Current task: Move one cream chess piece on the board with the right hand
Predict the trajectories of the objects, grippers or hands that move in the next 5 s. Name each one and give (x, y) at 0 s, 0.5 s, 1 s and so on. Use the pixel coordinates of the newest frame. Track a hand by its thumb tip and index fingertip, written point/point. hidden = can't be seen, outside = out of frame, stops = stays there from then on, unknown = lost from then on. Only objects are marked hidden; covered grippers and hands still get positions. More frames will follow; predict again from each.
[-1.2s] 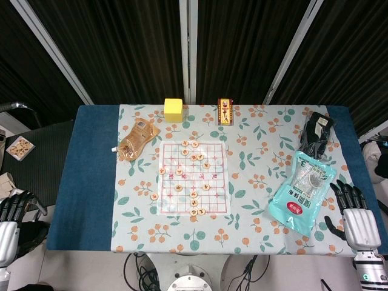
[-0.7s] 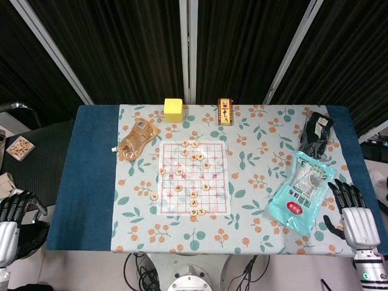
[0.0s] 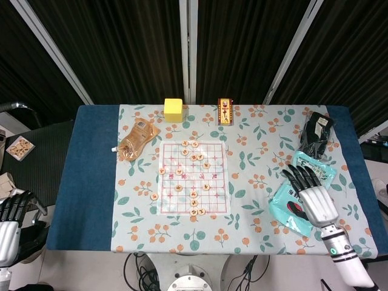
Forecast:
cream round chess piece: (194, 202) (194, 202) (194, 202) (194, 202) (194, 202) (194, 202) (194, 202) (196, 200) (202, 193) stops
left robot hand: (28, 208)/(32, 193) (27, 210)/(31, 195) (23, 212)/(27, 196) (21, 212)/(25, 196) (19, 213)/(22, 196) stops
right robot hand: (289, 203)/(283, 170) (233, 202)/(215, 176) (216, 208)/(196, 185) (205, 209)/(187, 190) (200, 207)/(187, 193) (196, 206)/(184, 194) (196, 205)/(187, 196) (198, 203)/(190, 195) (205, 197)/(198, 188) (206, 198)/(195, 185) (219, 195)/(203, 170)

